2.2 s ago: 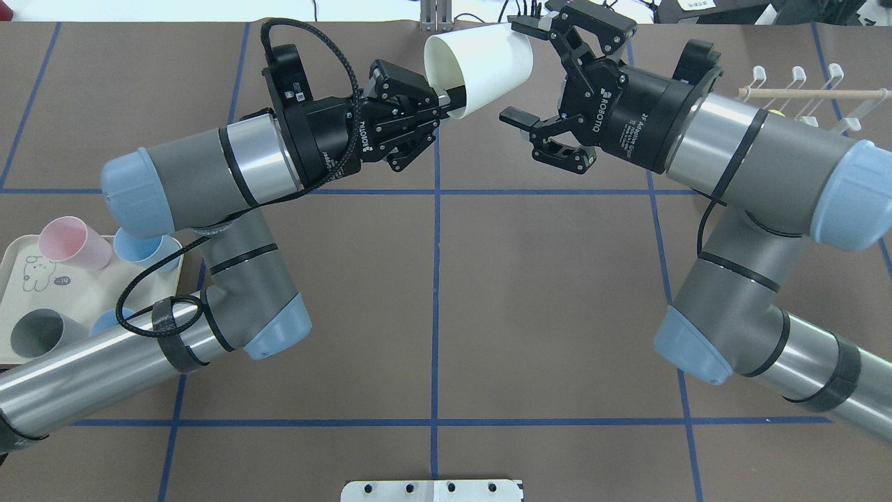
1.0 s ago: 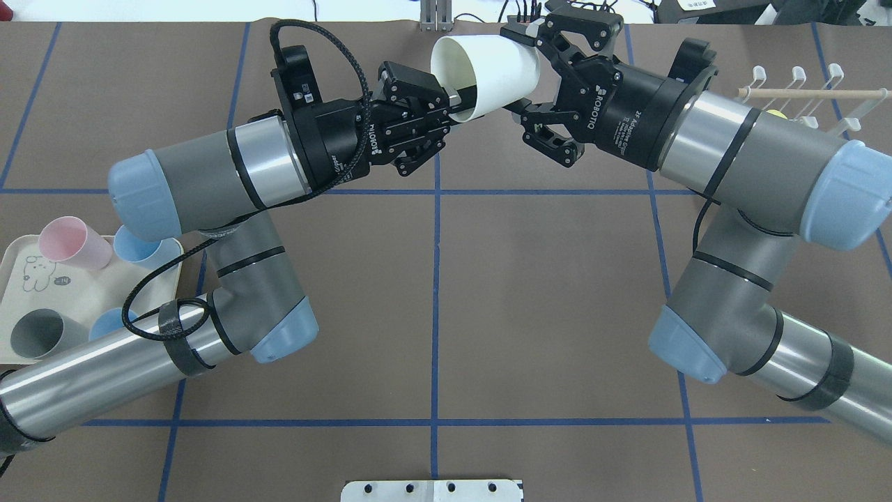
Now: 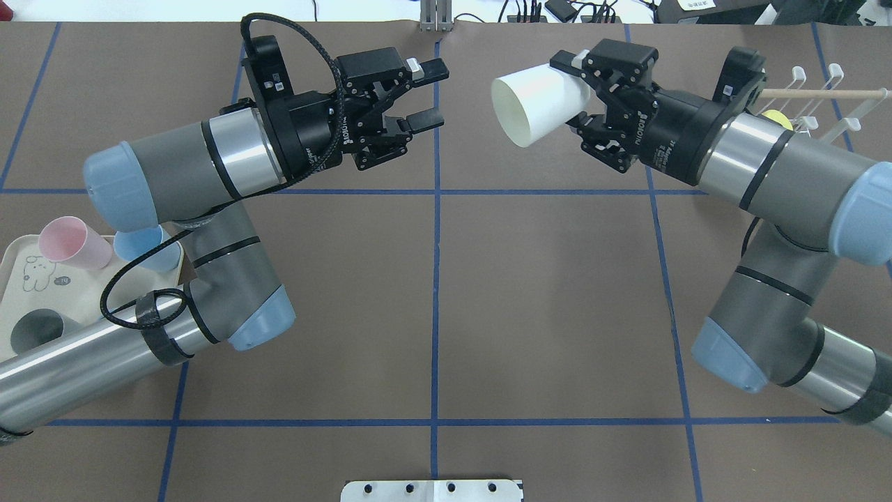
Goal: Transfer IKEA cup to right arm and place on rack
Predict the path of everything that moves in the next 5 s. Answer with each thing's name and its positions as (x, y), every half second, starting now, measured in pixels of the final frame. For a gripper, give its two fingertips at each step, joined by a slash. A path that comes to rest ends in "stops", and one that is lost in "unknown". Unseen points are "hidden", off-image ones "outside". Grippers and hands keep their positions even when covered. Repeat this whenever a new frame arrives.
white cup: (541, 103) (659, 107) (775, 87) (840, 83) (848, 95) (850, 102) (850, 105) (846, 108) stops
robot's left gripper: (440, 114)/(443, 70) (428, 112)/(433, 70) (420, 115)/(424, 73) stops
robot's right gripper: (555, 60)/(554, 105) (663, 79)/(678, 103) (776, 58)/(807, 67) (833, 57)/(874, 61) (840, 73)/(881, 77) (842, 78)/(883, 82) (843, 82)/(884, 85) (837, 86)/(878, 90) (830, 85)/(871, 88) stops

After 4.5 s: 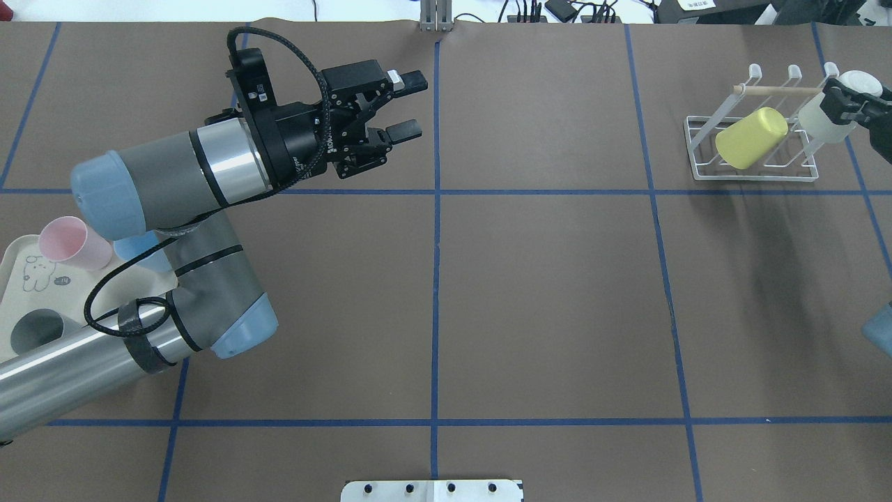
white cup: (839, 107) (841, 106) (833, 111) (830, 117) (821, 120) (810, 126) (798, 133) stops
robot's left gripper: (417, 125)/(422, 81) (417, 120)/(420, 76) (417, 117)/(420, 73) (417, 119)/(421, 76) (417, 122)/(421, 78) (410, 121)/(414, 78) (329, 144)/(351, 125) (169, 142)/(206, 151) (47, 198)/(85, 217) (4, 262)/(42, 278) outside/(36, 294)
robot's right gripper: (829, 83)/(870, 86) (832, 81)/(873, 85) (823, 87)/(863, 90) (820, 95)/(860, 97) (808, 93)/(848, 96) (796, 96)/(850, 99) (766, 113)/(817, 113) (739, 134)/(785, 132) (694, 156)/(735, 155) (661, 178)/(700, 175) (652, 183)/(690, 180)

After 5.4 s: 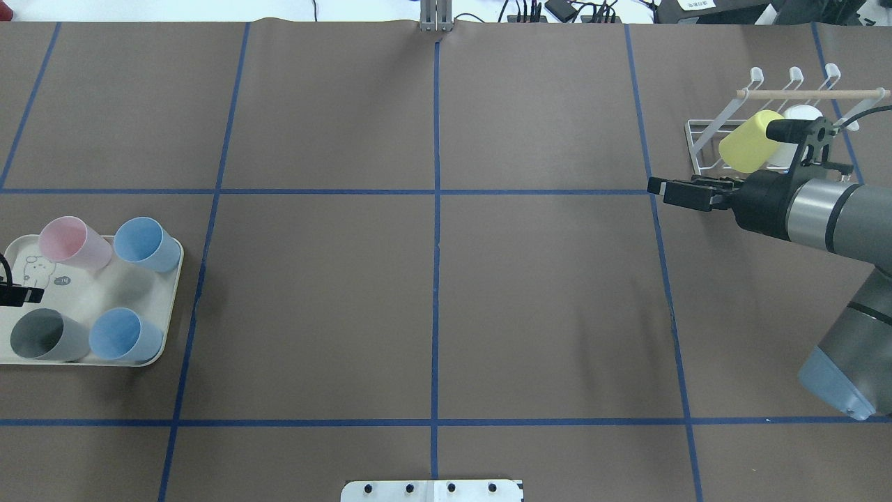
grey cup: (50, 336) (50, 336) (50, 336) (50, 336) (50, 336) (49, 330) (42, 267) (34, 185) (174, 146) (315, 107) (409, 83)
robot's left gripper: (4, 283)/(41, 295) (5, 296)/(42, 308) (9, 312)/(45, 324) (12, 320)/(43, 331) (19, 325)/(41, 333) (31, 326)/(32, 326) (0, 285)/(2, 286) (6, 182)/(7, 182) (134, 100)/(135, 100) (324, 108)/(325, 107) (388, 104)/(388, 103)
robot's right gripper: (649, 184)/(688, 181) (648, 185)/(687, 182) (646, 185)/(685, 182) (638, 181)/(677, 178) (635, 179)/(674, 176) (635, 178)/(674, 175) (636, 178)/(675, 176) (634, 175)/(672, 176) (619, 160)/(653, 170) (587, 137)/(616, 160) (532, 114)/(555, 152)

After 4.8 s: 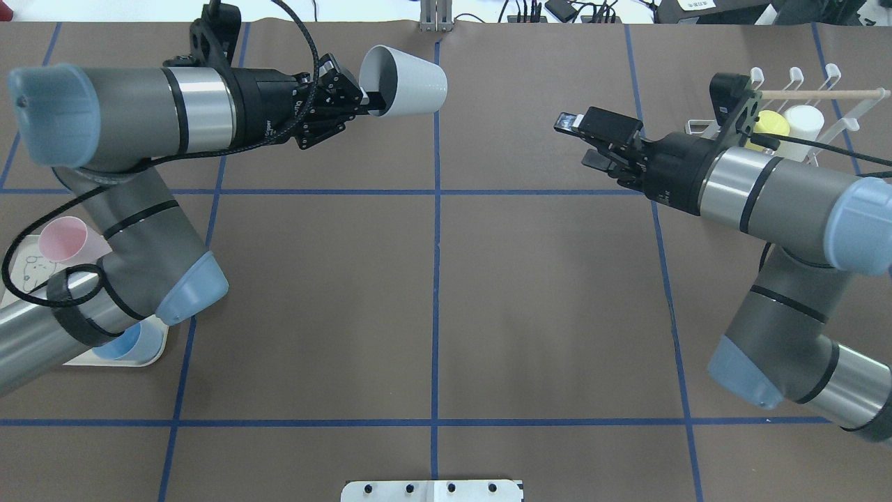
grey cup: (404, 82) (412, 81) (412, 76) (412, 73) (425, 83) (433, 84) (441, 92) (448, 103) (455, 115) stops
robot's left gripper: (377, 104)/(378, 103) (391, 105)/(391, 104) (393, 102)/(393, 101) (393, 102)/(393, 100) (407, 112)/(407, 111) (416, 114)/(416, 113) (420, 119)/(420, 117) (429, 132)/(429, 131) (435, 146)/(435, 144) stops
robot's right gripper: (558, 123)/(583, 154) (492, 102)/(509, 151) (474, 74)/(482, 136) (475, 65)/(478, 133) (474, 64)/(474, 133) (473, 64)/(471, 134) (475, 63)/(470, 135) (476, 62)/(470, 134) (477, 60)/(471, 133) (475, 63)/(470, 130) (470, 73)/(467, 123)

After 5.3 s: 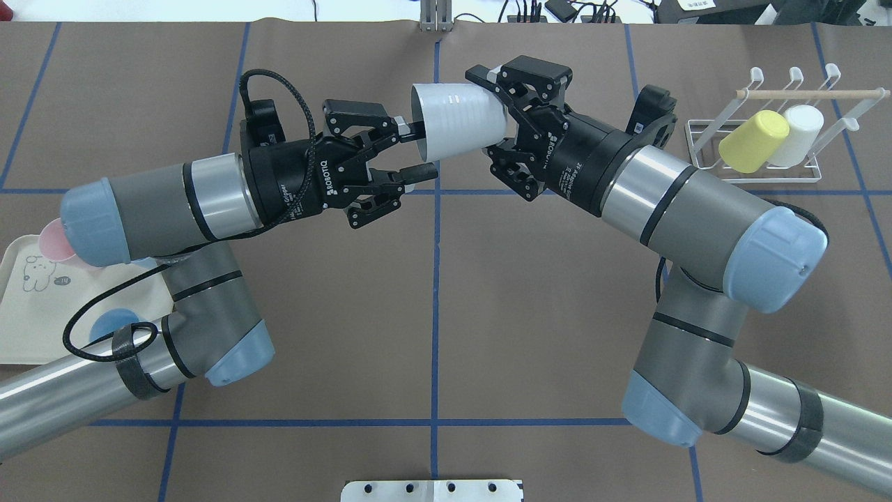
grey cup: (457, 121) (499, 133) (604, 119) (724, 104) (818, 80) (860, 73) (870, 85) (868, 103) (866, 109) (864, 114) (861, 120)
robot's left gripper: (434, 162)/(433, 134) (412, 178)/(410, 118) (398, 176)/(397, 120) (393, 177)/(393, 123) (392, 172)/(400, 124) (388, 170)/(404, 129) (388, 175)/(405, 135) (390, 175)/(407, 135) (392, 174)/(410, 133) (398, 172)/(415, 130) (399, 170)/(416, 128)
robot's right gripper: (471, 75)/(468, 124) (499, 87)/(507, 124) (596, 69)/(616, 92) (716, 72)/(748, 81) (821, 40)/(861, 45) (871, 28)/outside (871, 48)/outside (862, 69)/outside (858, 81)/outside (856, 87)/outside (853, 89)/outside

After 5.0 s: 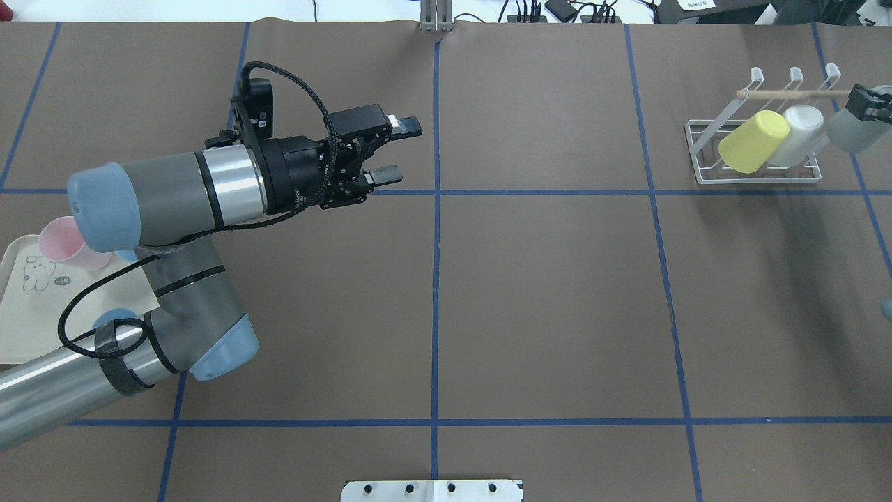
grey cup: (863, 119) (838, 138) stops
robot's left gripper: (399, 170)/(416, 128) (386, 162)/(405, 125) (290, 137)/(319, 126) (139, 113)/(183, 127) (26, 114)/(73, 144) (0, 160)/(44, 185) outside/(40, 210) outside/(42, 224) (31, 235)/(73, 250) (50, 247)/(71, 254) (51, 218)/(53, 219)
robot's right gripper: (854, 89)/outside (838, 82)/outside (809, 75)/(857, 86) (780, 70)/(818, 89) (733, 88)/(767, 110) (705, 105)/(739, 125) (696, 109)/(729, 129) (694, 113)/(727, 132) (692, 117)/(726, 136) (690, 119)/(724, 138) (685, 122)/(719, 140)

